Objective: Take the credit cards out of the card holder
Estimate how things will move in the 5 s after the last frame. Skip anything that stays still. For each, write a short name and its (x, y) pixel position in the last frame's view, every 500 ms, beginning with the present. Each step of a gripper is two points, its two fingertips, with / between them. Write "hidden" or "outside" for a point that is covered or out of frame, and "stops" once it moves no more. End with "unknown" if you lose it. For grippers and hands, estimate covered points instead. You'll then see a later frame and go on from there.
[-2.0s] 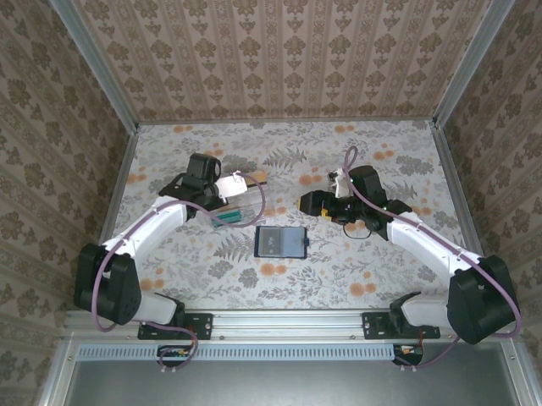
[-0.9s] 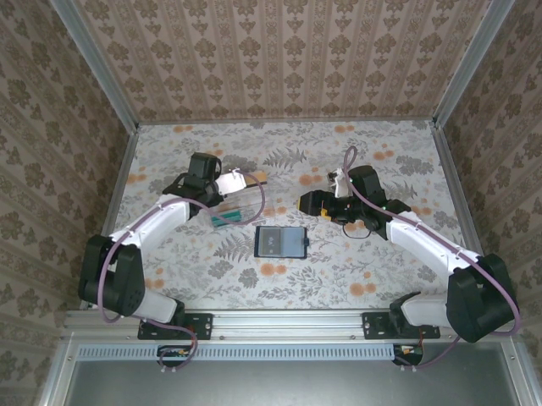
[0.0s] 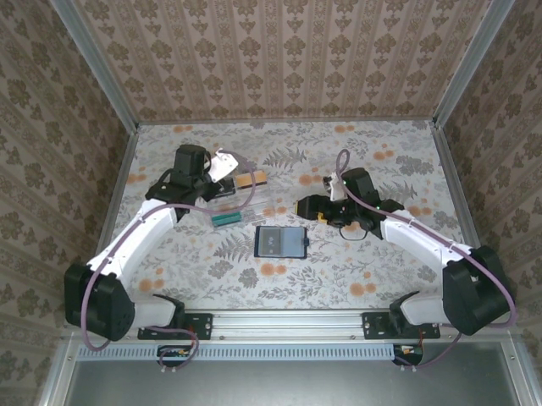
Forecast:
robot's left gripper: (211, 167)/(220, 177) (231, 201)/(241, 203) (254, 235)/(261, 234) (262, 242)/(268, 241) (259, 244)/(266, 242) (262, 244)/(274, 241) (271, 241)/(281, 238) (289, 237)/(299, 234) (273, 229)/(273, 229) (262, 242)/(262, 242) (261, 244)/(261, 244)
robot's right gripper: (296, 211)/(314, 217) (296, 234)/(305, 235) (301, 247)/(305, 247) (300, 249)/(304, 249) (299, 248)/(303, 248) (299, 248)/(303, 248) (299, 248)/(303, 248) (305, 243)/(310, 243) (294, 237)/(299, 237) (280, 239)/(283, 240) (277, 242)/(281, 243)

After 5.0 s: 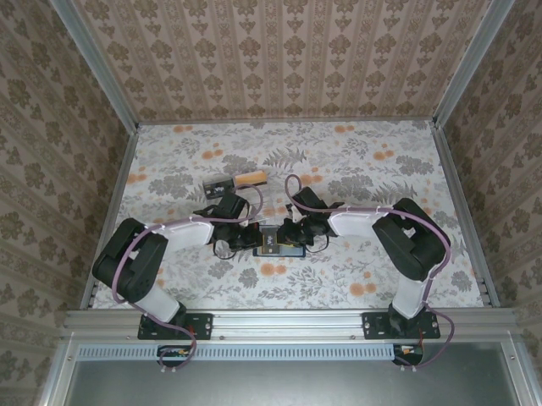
black VIP card: (270, 241) (270, 241) (274, 240) (275, 240) (283, 239) (291, 230) (286, 214) (283, 208) (277, 207) (252, 199) (227, 189)
robot's left gripper: (261, 244)/(261, 244) (261, 244)/(261, 244) (261, 244)/(261, 243) (261, 244)/(261, 244) (261, 244)/(261, 244) (257, 236)/(265, 233) (270, 212)/(275, 209) (275, 209)/(276, 207) (271, 209)/(272, 208) (242, 196)/(242, 196) (220, 190)/(220, 190)
robot's right gripper: (277, 242)/(281, 243) (279, 243)/(279, 243) (282, 242)/(284, 242) (281, 242)/(282, 242) (291, 240)/(292, 240) (301, 230)/(301, 230) (294, 213)/(294, 213) (290, 211)/(291, 211) (287, 210)/(299, 218) (293, 210)/(311, 218) (295, 209)/(313, 216)

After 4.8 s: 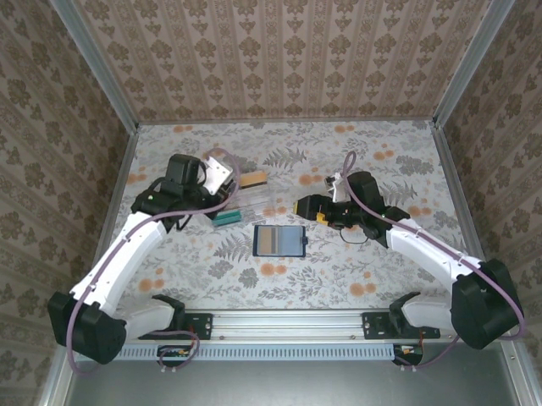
robot's left gripper: (225, 194)/(225, 194) (220, 189)/(220, 189) (220, 187)/(220, 187) (218, 189)/(218, 189) (216, 185)/(219, 193) (211, 180)/(215, 190) (207, 171)/(214, 182) (202, 170)/(214, 174) (236, 226)/(243, 224) (259, 236)/(264, 234) (259, 242)/(265, 240)
robot's right gripper: (295, 209)/(313, 216) (296, 209)/(315, 216) (296, 210)/(315, 217) (296, 210)/(315, 217) (296, 210)/(315, 217) (296, 210)/(315, 218) (295, 212)/(314, 220) (293, 224)/(307, 226) (296, 240)/(301, 240) stops

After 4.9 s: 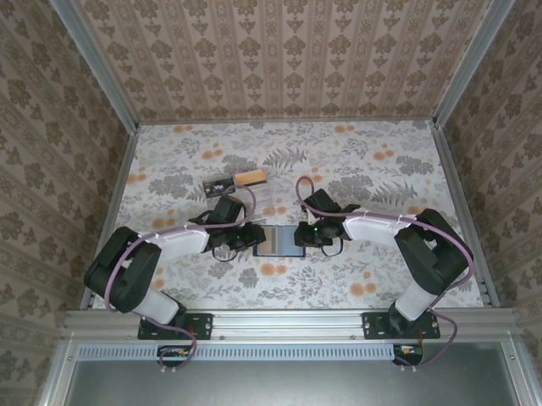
robot's left gripper: (259, 241)/(264, 239) (264, 242)/(272, 238) (274, 234)/(283, 231) (288, 235)/(296, 232) (262, 223)/(263, 223) (262, 242)/(262, 242) stops
robot's right gripper: (297, 242)/(302, 242) (296, 242)/(302, 242) (296, 242)/(302, 242) (301, 236)/(308, 237) (290, 232)/(295, 232) (280, 239)/(284, 240) stops

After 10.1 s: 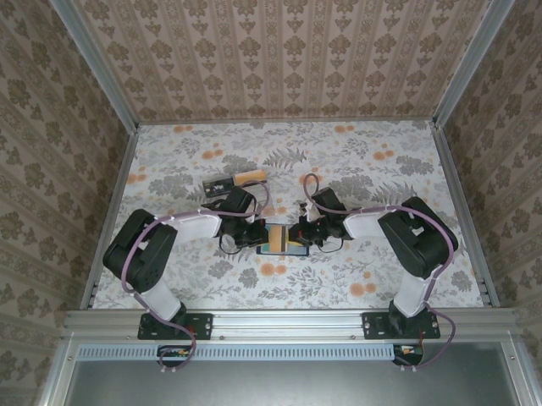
gold card with black stripe: (278, 239) (278, 239) (281, 238) (287, 238) (300, 233) (296, 214) (290, 195) (290, 195) (281, 191) (260, 182) (252, 177)
robot's left gripper: (266, 242)/(266, 242) (266, 242)/(266, 242) (266, 242)/(266, 242) (267, 241)/(267, 241) (259, 233)/(264, 232) (261, 199)/(270, 193) (275, 195)/(279, 190) (281, 194)/(282, 193) (277, 194)/(277, 194) (250, 186)/(250, 186) (246, 182)/(246, 182)
robot's right gripper: (287, 240)/(288, 240) (287, 239)/(288, 240) (289, 239)/(289, 240) (295, 239)/(296, 239) (306, 235)/(306, 235) (306, 209)/(307, 209) (299, 196)/(299, 196) (299, 197)/(299, 197) (297, 197)/(308, 205) (304, 198)/(319, 205) (312, 192)/(329, 198)

